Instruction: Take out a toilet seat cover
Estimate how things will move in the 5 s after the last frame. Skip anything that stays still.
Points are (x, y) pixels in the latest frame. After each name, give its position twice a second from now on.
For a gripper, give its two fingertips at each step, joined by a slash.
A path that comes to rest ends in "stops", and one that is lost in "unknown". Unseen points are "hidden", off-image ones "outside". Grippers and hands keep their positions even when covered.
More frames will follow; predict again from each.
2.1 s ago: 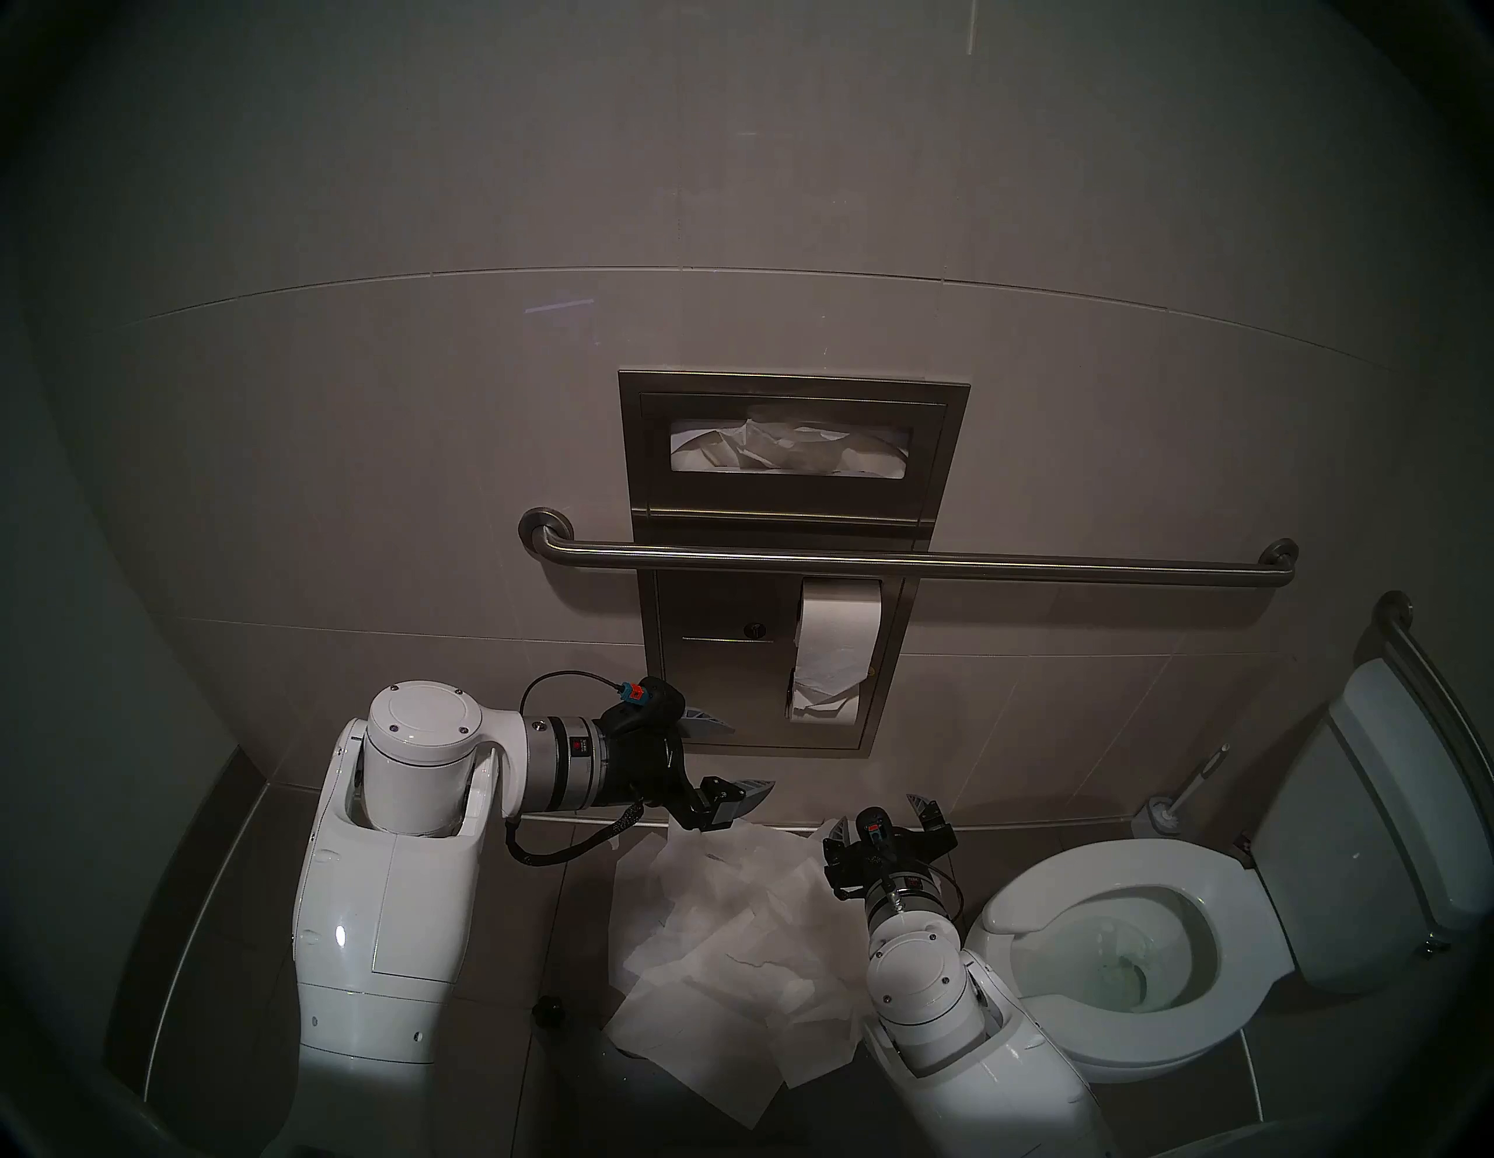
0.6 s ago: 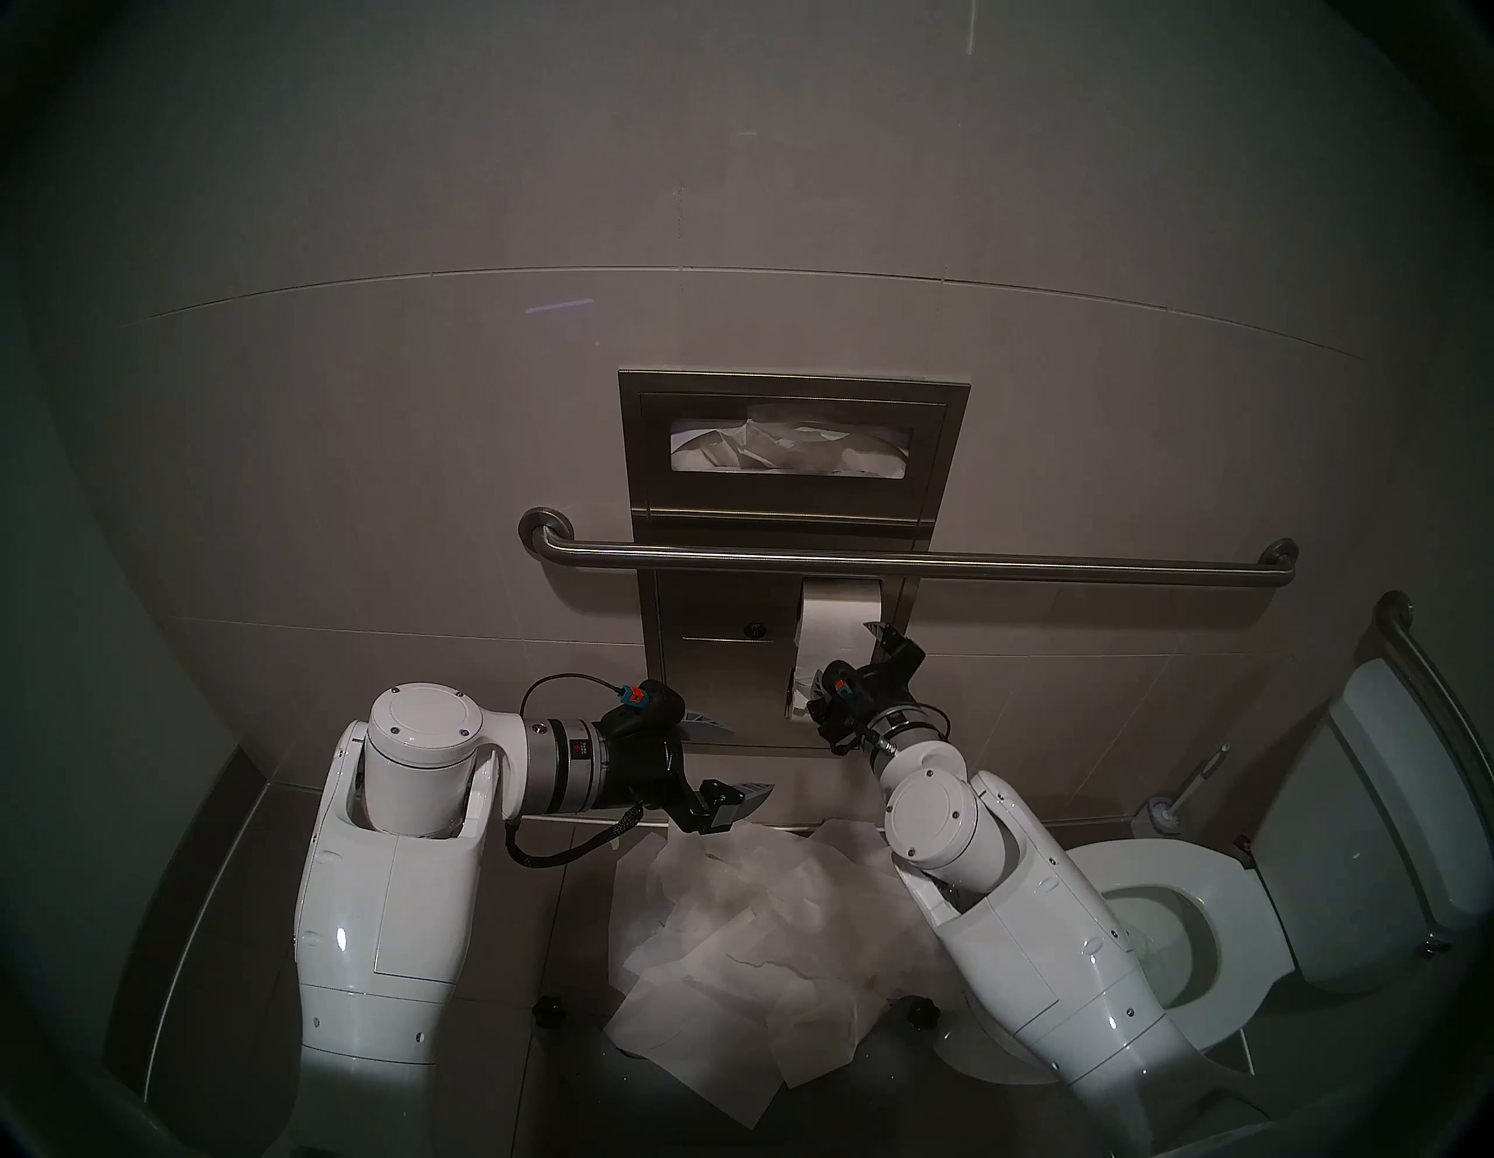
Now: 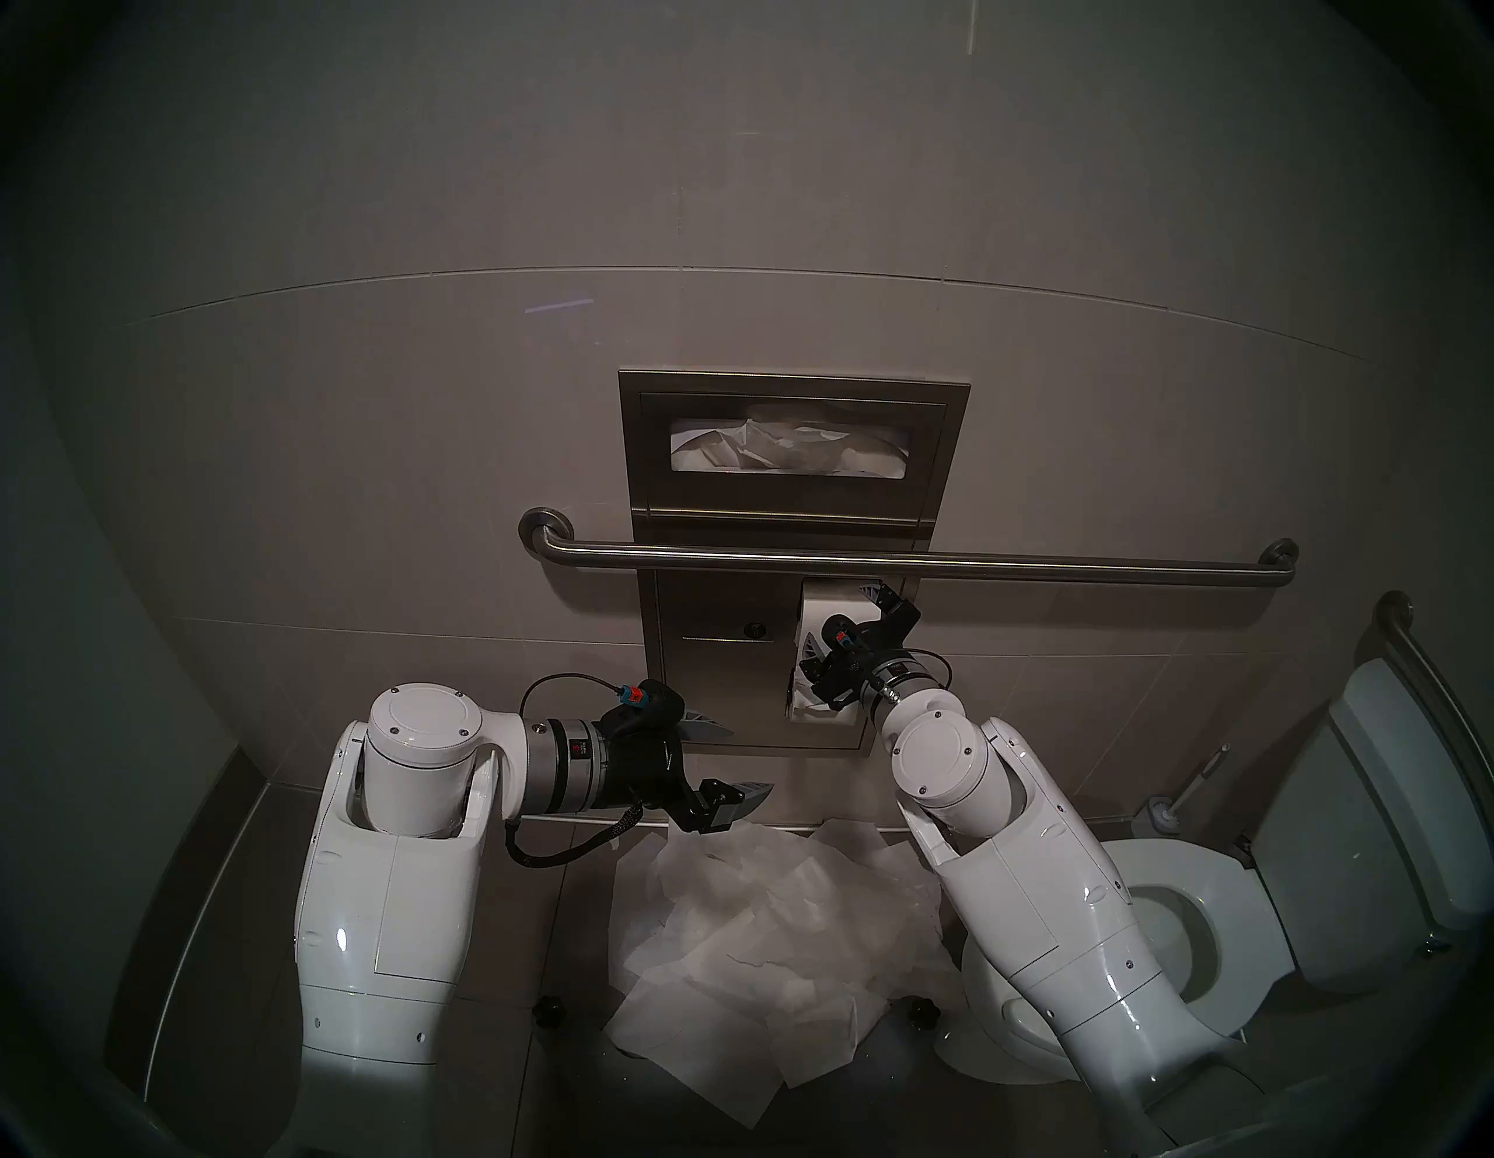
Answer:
robot's right gripper: (868, 604)/(821, 648) (868, 590)/(825, 637) (875, 520)/(839, 575) (840, 492)/(815, 552) (827, 451)/(807, 515) (821, 415)/(805, 480) (810, 417)/(798, 481) (802, 423)/(801, 430) (807, 417)/(806, 419) (823, 432)/(823, 433) (855, 472)/(854, 473)

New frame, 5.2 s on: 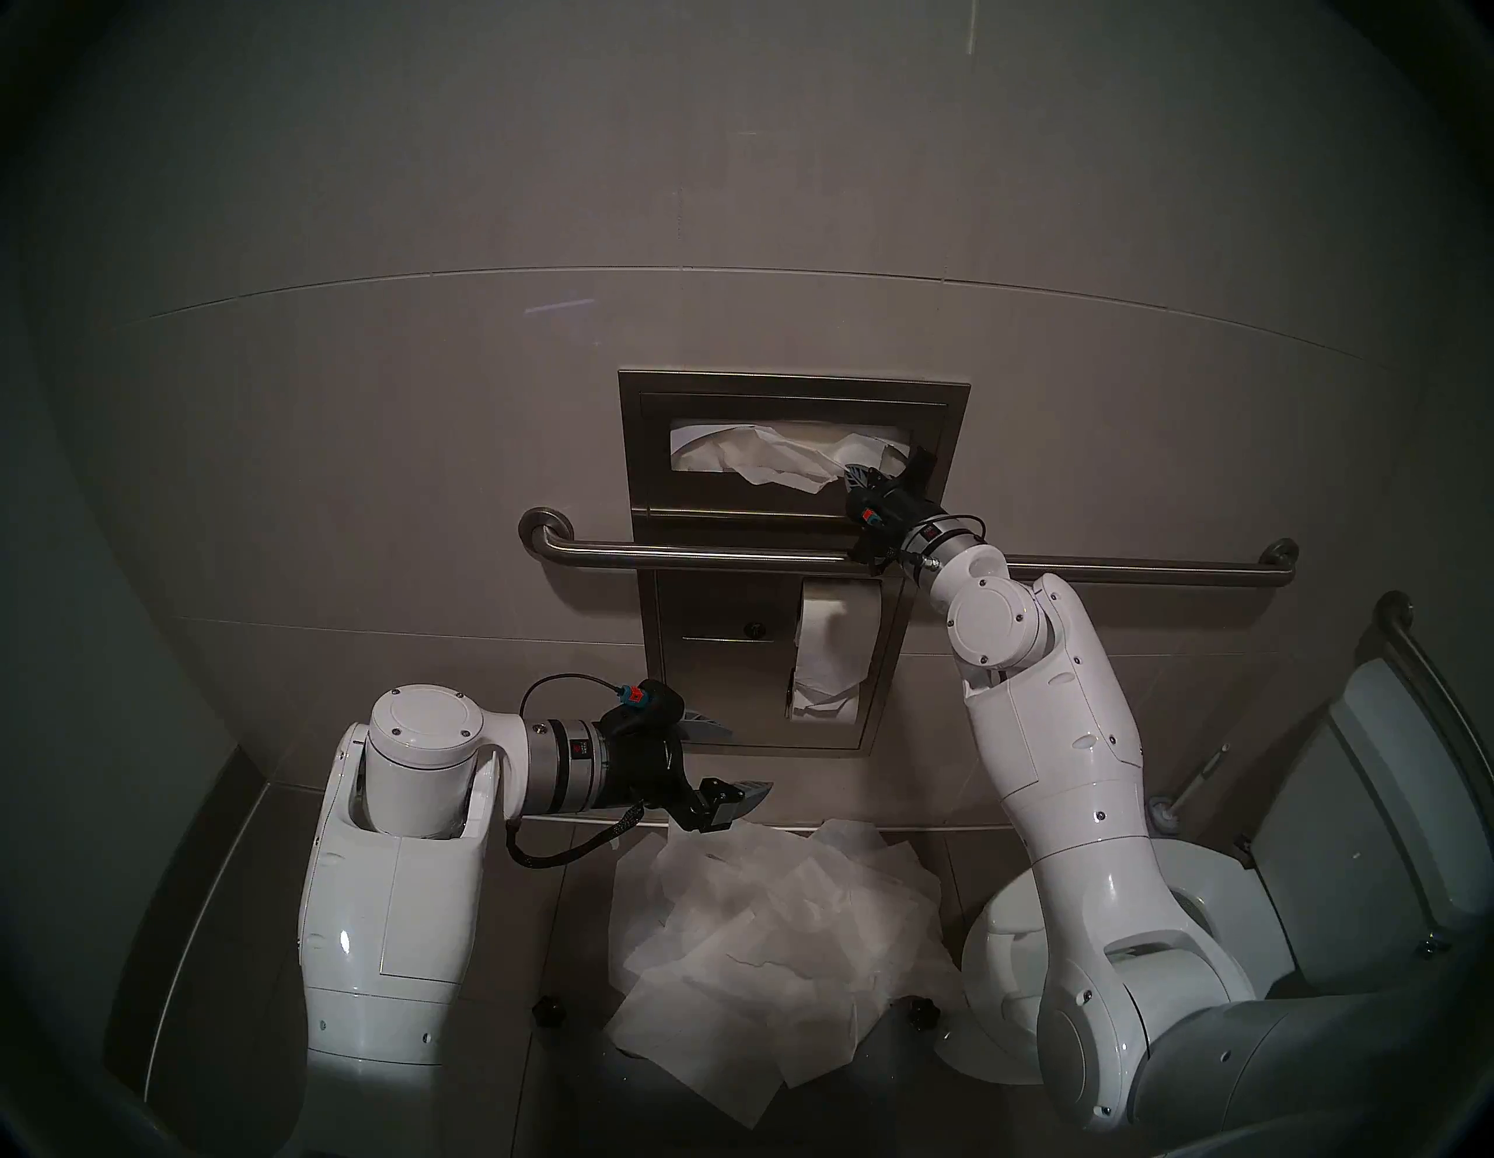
robot's left gripper: (700, 730)/(737, 783) (700, 730)/(737, 783) (700, 730)/(737, 783) (700, 730)/(737, 783) (700, 730)/(737, 783) (704, 724)/(736, 784) (684, 656)/(715, 717) (698, 599)/(729, 660) (677, 527)/(718, 579) (678, 482)/(720, 534) (690, 497)/(712, 557)
robot's right gripper: (865, 481)/(864, 482) (868, 501)/(867, 502) (861, 518)/(860, 519) (862, 540)/(860, 541) stops

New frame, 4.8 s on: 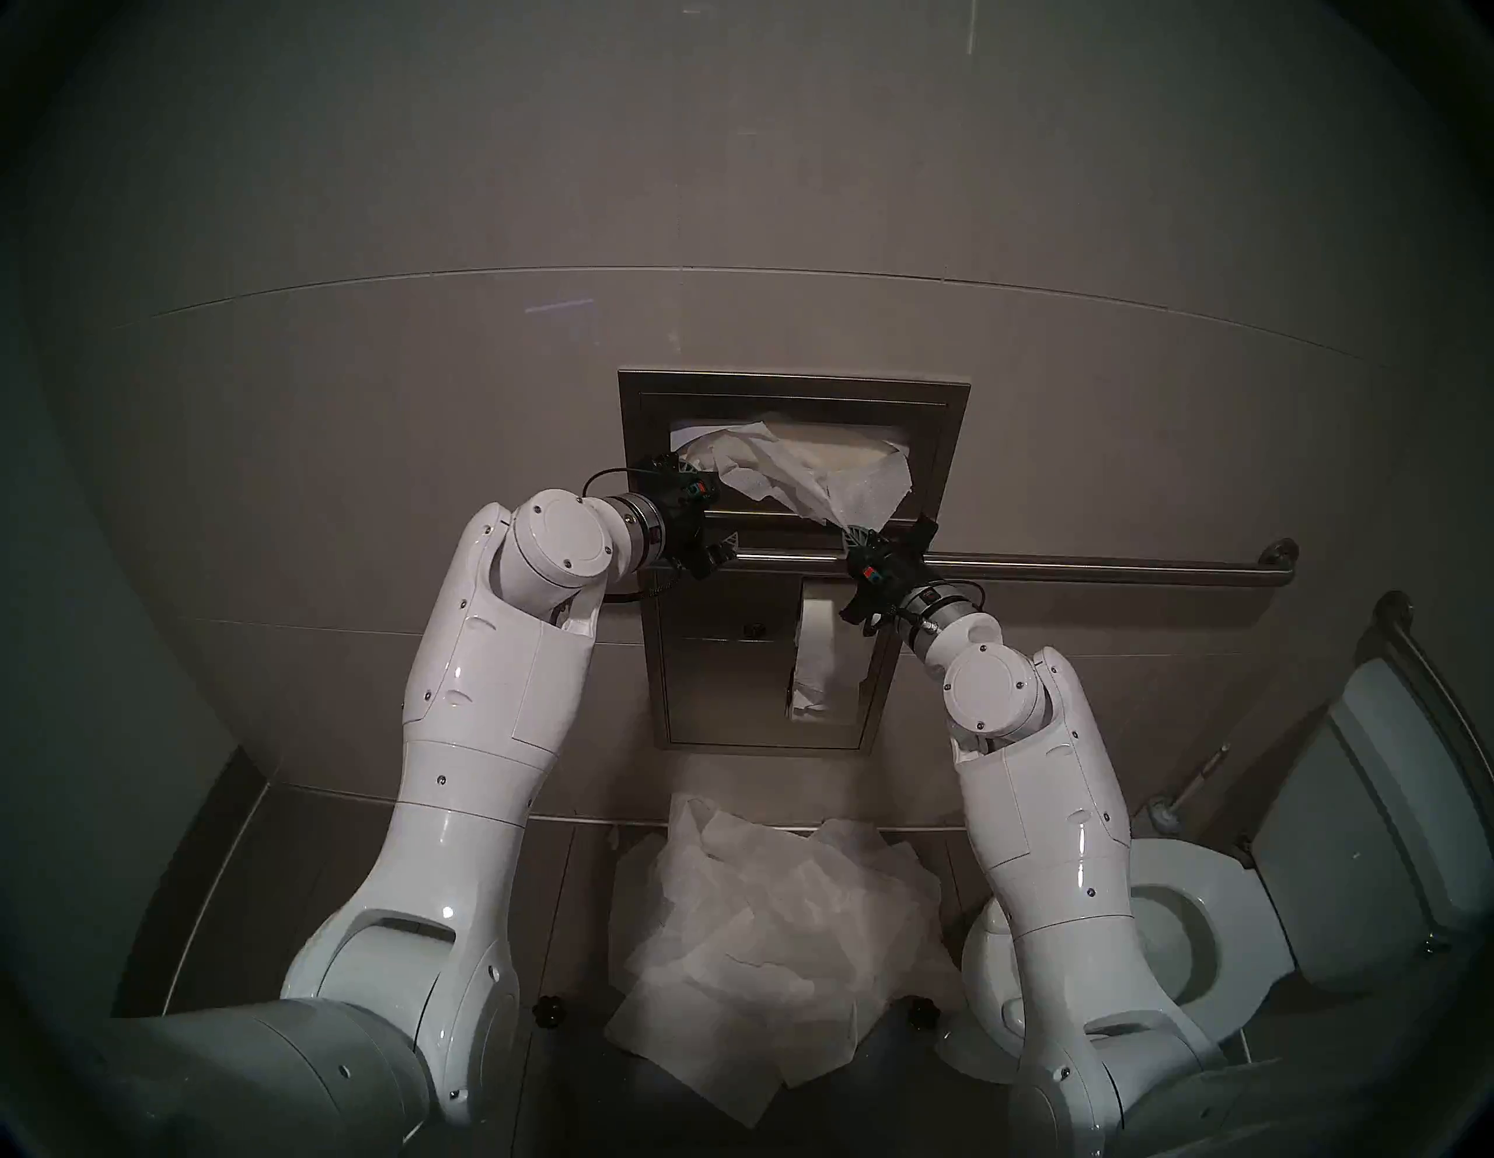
robot's left gripper: (688, 479)/(720, 537) (685, 485)/(701, 546) (714, 439)/(727, 504) (713, 462)/(720, 525) (707, 435)/(713, 498) (708, 444)/(715, 505) (709, 442)/(713, 486) (721, 465)/(721, 468) (726, 462)/(726, 465) stops

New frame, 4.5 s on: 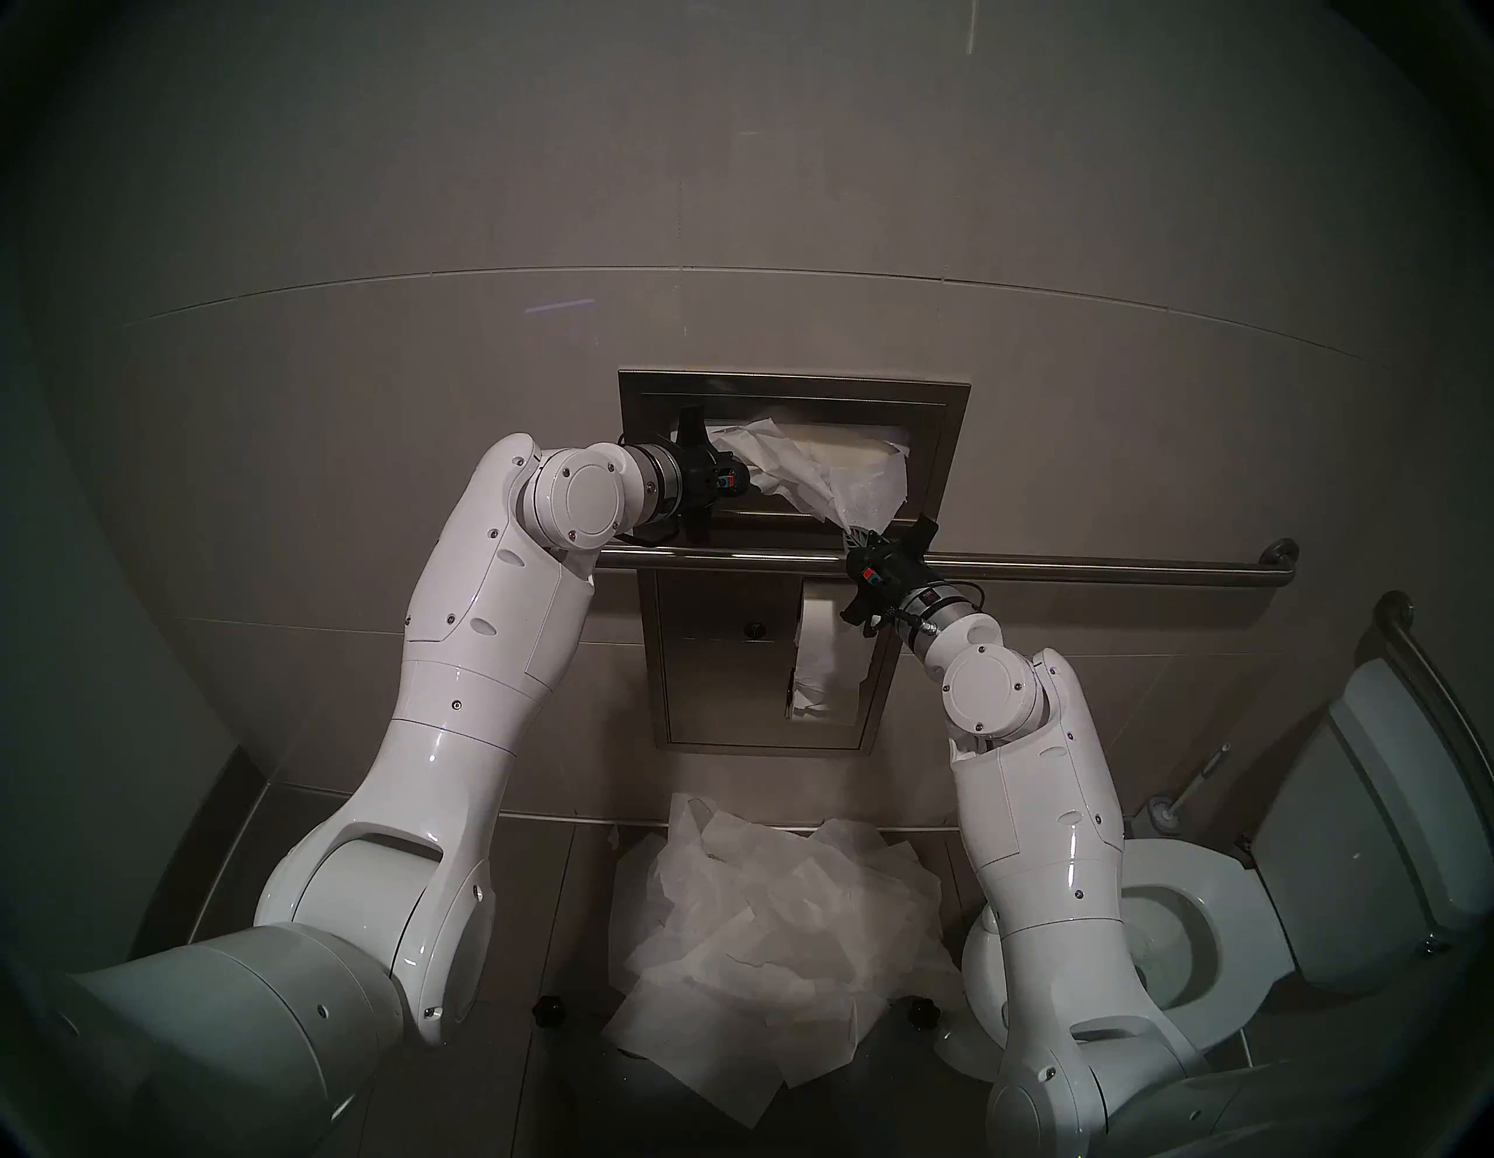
robot's left gripper: (730, 467)/(730, 470) (737, 464)/(737, 467) (750, 464)/(750, 467) (747, 477)/(747, 480) (755, 505)/(755, 508) (750, 532)/(751, 535) (746, 535)/(747, 538) (745, 533)/(747, 547) (732, 492)/(747, 565) (726, 503)/(741, 571) (724, 455)/(739, 523)

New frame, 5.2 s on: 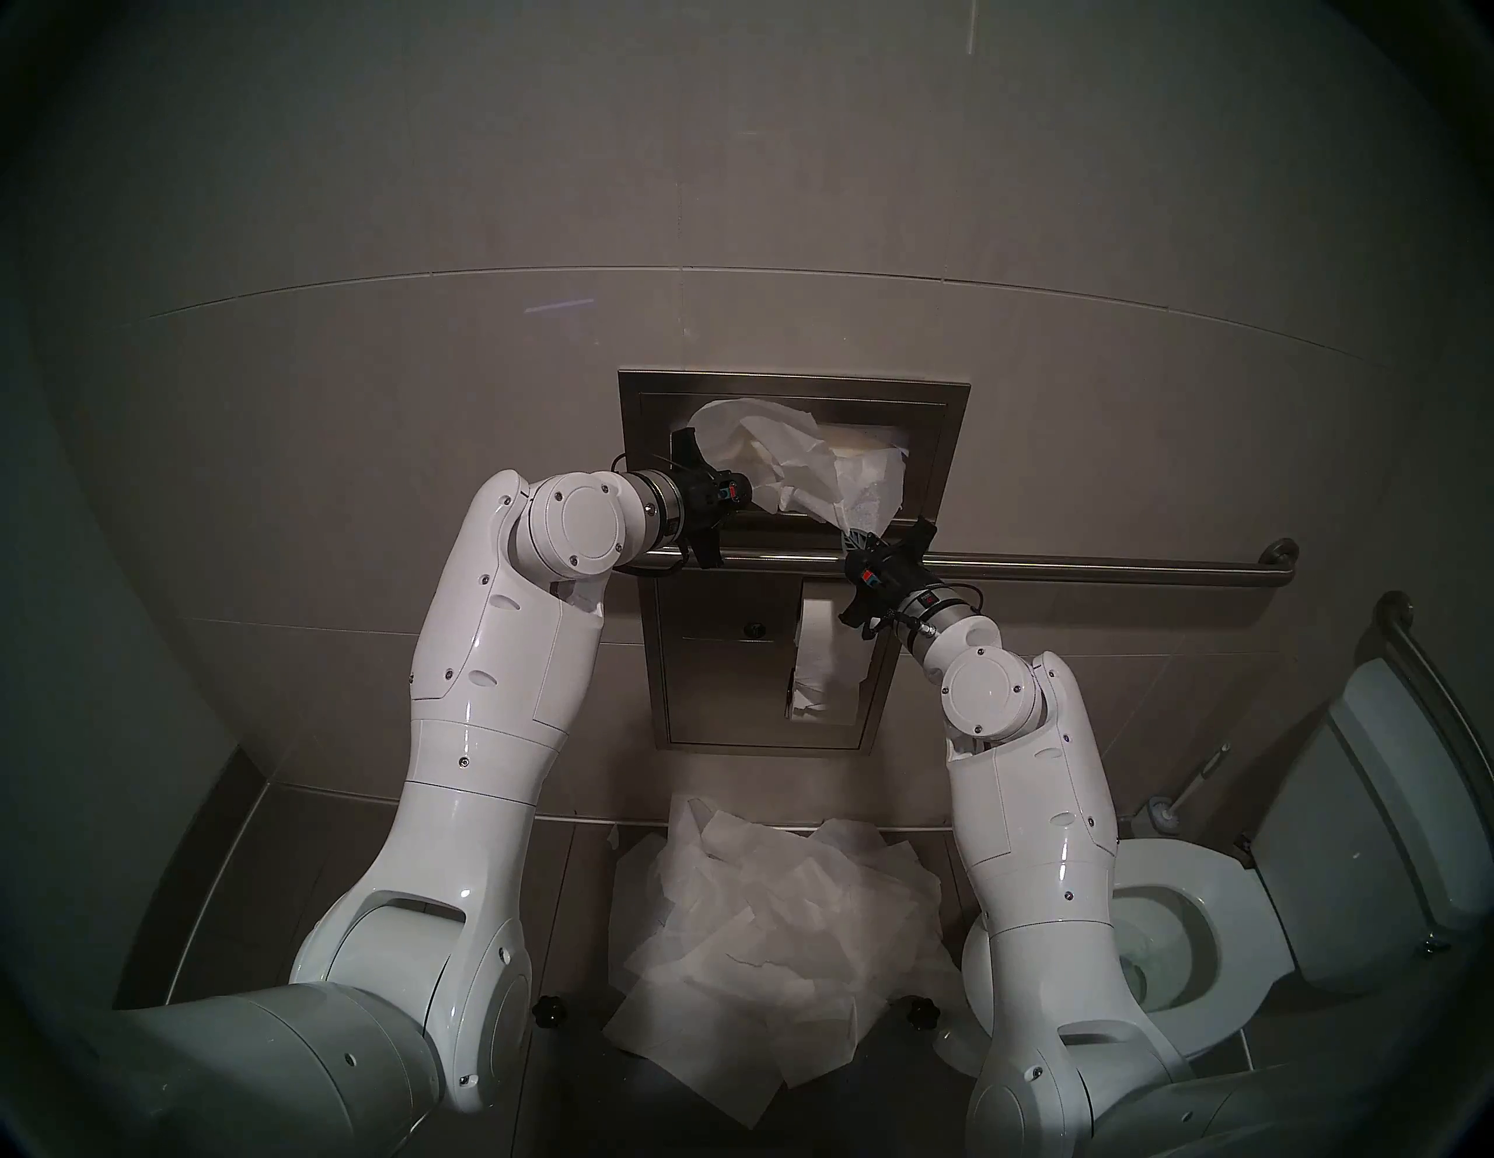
robot's left gripper: (730, 484)/(732, 496) (744, 489)/(745, 492) (755, 528)/(756, 531) (752, 530)/(752, 533) (765, 534)/(765, 537) (760, 534)/(760, 537) (756, 536)/(757, 539) (757, 536)/(758, 539) (773, 519)/(774, 522) (798, 506)/(798, 510) (802, 501)/(803, 505)
robot's right gripper: (861, 545)/(860, 547) (861, 546)/(860, 547) (878, 518)/(838, 569) (874, 513)/(833, 566) (874, 511)/(833, 564) (891, 491)/(847, 542) (865, 509)/(864, 510) (839, 488)/(838, 490) (857, 498)/(855, 499) (865, 461)/(863, 462) (864, 418)/(863, 420)

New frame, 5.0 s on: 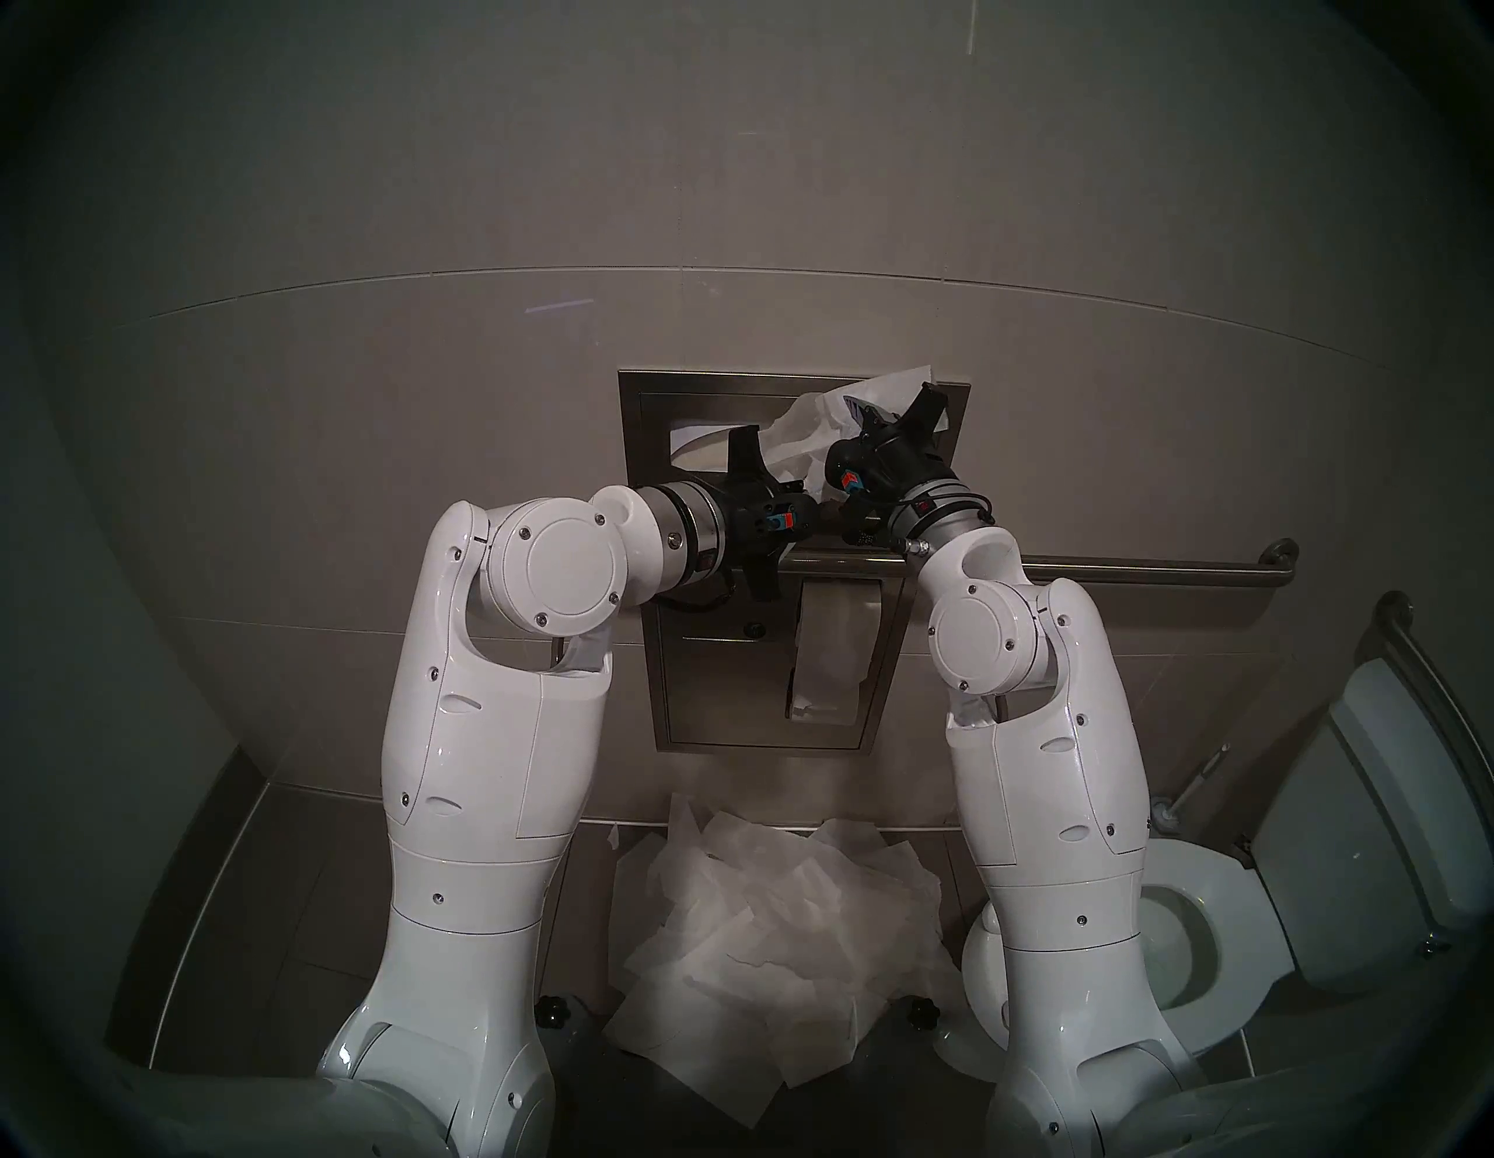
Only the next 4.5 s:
white paper toilet seat cover: (805, 444) (798, 430) (821, 387) (843, 345) (865, 300) (889, 287) (872, 388) (849, 531) (825, 614) (810, 653)
robot's left gripper: (802, 501)/(803, 505) (774, 465)/(775, 468) (766, 430)/(767, 433) (798, 341)/(800, 345) (837, 298)/(838, 302) (851, 286)/(853, 289) (873, 395)/(875, 399) (889, 606)/(890, 609) (861, 696)/(862, 700) (784, 707)/(786, 710)
robot's right gripper: (864, 418)/(863, 420) (868, 418)/(867, 419) (888, 368)/(887, 370) (923, 333)/(922, 335) (950, 289)/(949, 291) (976, 236)/(975, 238) (973, 341)/(971, 343) (940, 445)/(938, 447) (909, 552)/(908, 553) (906, 588)/(905, 589)

